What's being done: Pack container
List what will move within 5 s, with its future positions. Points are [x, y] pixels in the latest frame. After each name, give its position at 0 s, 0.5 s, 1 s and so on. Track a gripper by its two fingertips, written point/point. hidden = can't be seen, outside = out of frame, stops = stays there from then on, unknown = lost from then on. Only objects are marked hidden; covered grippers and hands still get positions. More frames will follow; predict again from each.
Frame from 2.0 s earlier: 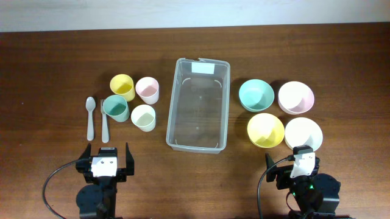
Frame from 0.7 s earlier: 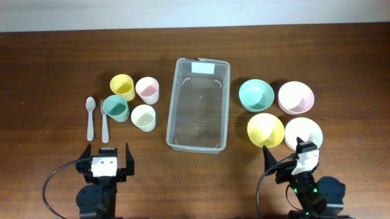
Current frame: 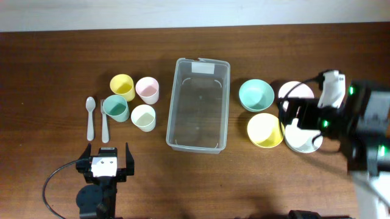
white bowl: [303, 134] [303, 134] [303, 135] [304, 135] [305, 134] [306, 132] [308, 125] [284, 107] [214, 76] [197, 79] [196, 84]
robot's right gripper: [278, 100]/[309, 101] [314, 113]/[337, 131] [300, 140]/[315, 155] [318, 147]/[318, 147] [322, 136]/[329, 146] [315, 138]/[324, 149] [311, 142]/[311, 142] [294, 114]/[294, 114] [219, 71]/[219, 71] [208, 80]/[210, 80] [210, 76]/[220, 78]

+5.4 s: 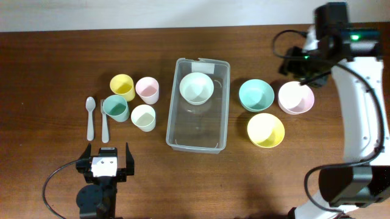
pink bowl: [296, 98] [296, 98] [296, 98] [296, 96] [291, 76] [236, 61] [196, 73] [194, 86] stops
robot's right gripper: [281, 71]/[300, 78] [311, 90]/[326, 100] [304, 99]/[314, 106] [305, 104]/[305, 104] [310, 89]/[310, 89] [237, 64]/[237, 64] [208, 74]/[208, 74] [210, 81]/[223, 82] [248, 69]/[250, 69] [209, 76]/[210, 76] [211, 82]/[211, 82]

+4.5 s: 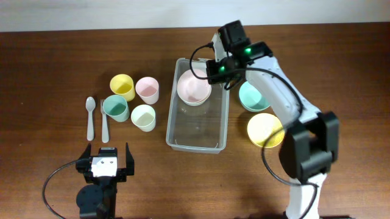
teal bowl: [257, 96] [257, 96] [257, 96] [257, 96] [256, 93] [250, 77] [210, 71] [198, 78] [194, 87] stops
robot's right gripper: [209, 76]/[210, 76] [211, 82]/[211, 82] [214, 74]/[214, 74] [270, 76]/[281, 81] [268, 97]/[273, 99] [261, 86]/[261, 86] [227, 66]/[227, 66] [203, 78]/[211, 78] [241, 74]/[259, 77] [280, 115]/[296, 123] [277, 141]/[279, 142]

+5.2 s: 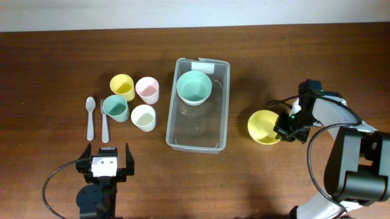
yellow bowl: [265, 127] [234, 96] [204, 81] [195, 84] stops
robot's left gripper: [91, 145]/[126, 144] [91, 145]/[126, 144] [91, 145]/[126, 144] [91, 145]/[126, 144] [91, 145]/[126, 144] [91, 145]/[126, 144] [108, 138]/[141, 145] [100, 120]/[136, 127] [93, 66]/[125, 67] [86, 68]/[115, 65] [99, 82]/[117, 79]
robot's right gripper: [276, 137]/[276, 137] [258, 91]/[258, 91] [214, 79]/[214, 79] [202, 77]/[212, 77] [224, 78]/[237, 79] [300, 72]/[328, 87] stops

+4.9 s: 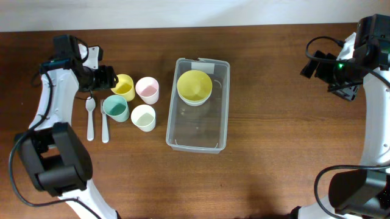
yellow cup: [122, 88] [122, 88] [121, 86] [120, 83] [120, 83] [120, 83] [122, 84] [121, 67] [190, 86] [209, 114] [203, 116]
robot's left gripper: [99, 81]/[117, 79] [105, 85]/[118, 83] [113, 84]/[120, 84] [105, 55]/[105, 55] [103, 74]/[119, 72] [108, 80]/[115, 79] [113, 81]/[113, 81] [112, 65]/[113, 65] [181, 83]/[181, 83] [200, 107]/[201, 107] [189, 103]/[201, 111]

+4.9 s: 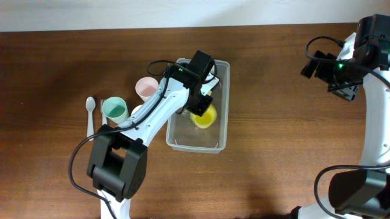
pink cup: [147, 90] [147, 90] [147, 90] [158, 89] [174, 88] [191, 86] [199, 91] [200, 100] [201, 110] [201, 113] [201, 113]
robot's left gripper: [193, 104]/[200, 108] [164, 63]/[182, 71] [123, 68]/[139, 70] [137, 89]/[144, 89] [137, 77]/[137, 77] [176, 66]/[177, 66] [189, 100]/[189, 100] [188, 101]/[192, 104] [171, 96]/[175, 98] [76, 79]/[97, 78] [99, 107]/[113, 105]

